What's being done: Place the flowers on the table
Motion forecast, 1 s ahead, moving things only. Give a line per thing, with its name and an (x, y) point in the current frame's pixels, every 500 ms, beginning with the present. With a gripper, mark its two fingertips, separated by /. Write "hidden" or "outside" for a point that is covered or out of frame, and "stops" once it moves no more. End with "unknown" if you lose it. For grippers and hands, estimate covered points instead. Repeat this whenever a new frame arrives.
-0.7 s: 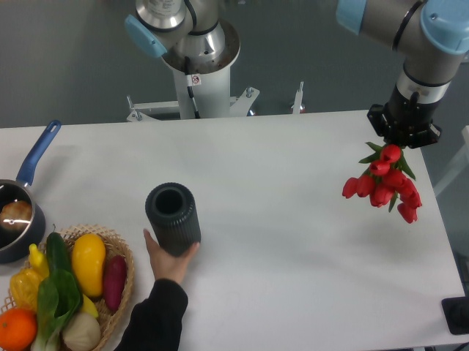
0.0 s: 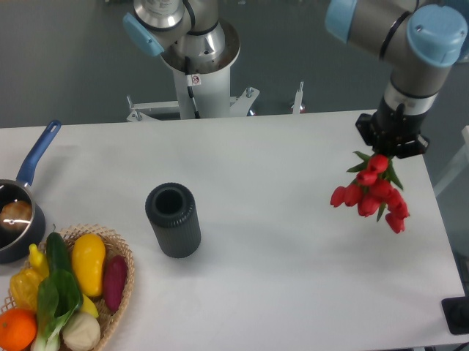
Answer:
red tulip bouquet: (372, 189) (318, 224) (307, 221)
robot gripper: (381, 159)/(390, 162) (341, 172)/(356, 178) (332, 166)/(377, 184)

